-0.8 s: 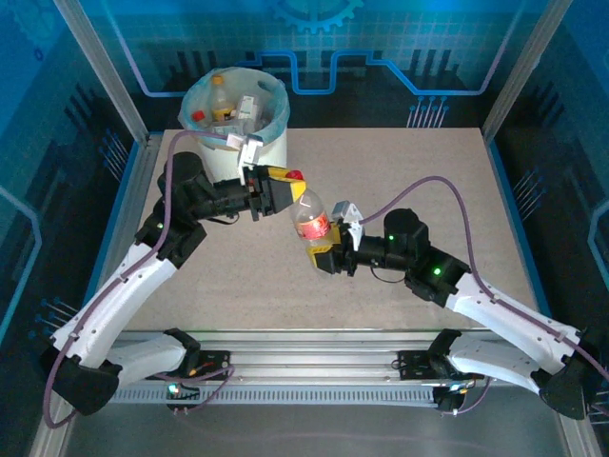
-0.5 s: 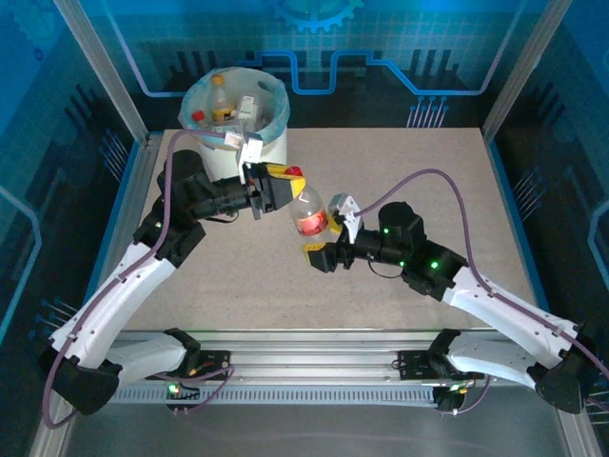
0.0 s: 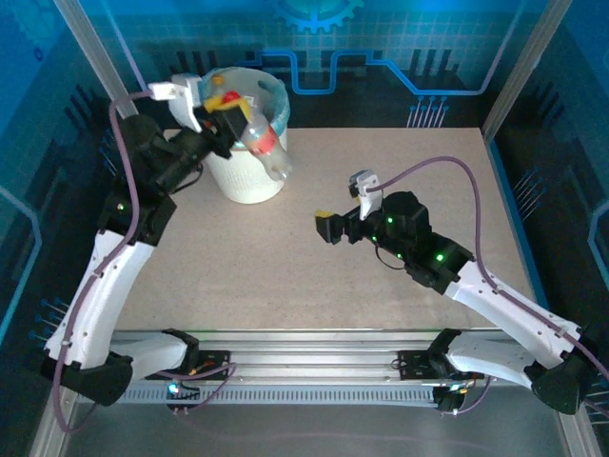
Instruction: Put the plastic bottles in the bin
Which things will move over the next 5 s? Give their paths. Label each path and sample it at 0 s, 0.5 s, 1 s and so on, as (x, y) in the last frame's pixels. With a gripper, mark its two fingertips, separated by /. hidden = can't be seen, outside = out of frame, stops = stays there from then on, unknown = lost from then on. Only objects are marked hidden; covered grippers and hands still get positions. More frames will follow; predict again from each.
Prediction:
clear plastic bottle with red cap and red label: (259, 139) (223, 79) (213, 78) (221, 84) (232, 93) (233, 96) (234, 100) (233, 100) hidden hidden hidden
robot's left gripper: (234, 99)/(244, 101) (188, 43)/(198, 40) (172, 28)/(185, 27) (233, 55)/(244, 59) (233, 62)/(244, 66) (236, 64)/(250, 69) (234, 79)/(255, 86) (234, 73)/(247, 77) (236, 63)/(249, 70) (233, 68)/(248, 76) (224, 68)/(255, 84)
robot's right gripper: (319, 212)/(351, 193) (324, 202)/(357, 190) (323, 199)/(355, 189) (322, 203)/(354, 194) stops

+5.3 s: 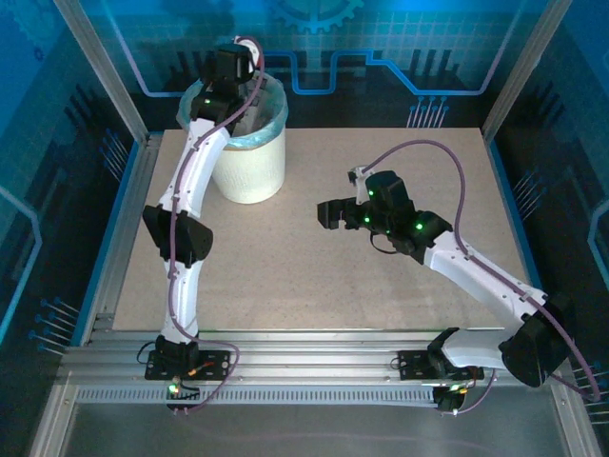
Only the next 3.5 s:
clear plastic bottle with red cap and red label: hidden (237, 97) (231, 97) (225, 96) stops
robot's left gripper: (215, 67)/(249, 80) (212, 72)/(247, 83) (207, 80)/(240, 84) (207, 100)/(228, 100) (196, 84)/(225, 82) (163, 151)/(197, 148) (179, 210)/(209, 202) (183, 221)/(216, 214)
robot's right gripper: (323, 207)/(354, 202) (319, 208)/(350, 203) (315, 207)/(346, 202) (315, 207)/(345, 203) (315, 205)/(346, 201) (362, 189)/(398, 187) (386, 205)/(421, 207) (396, 216)/(429, 214)

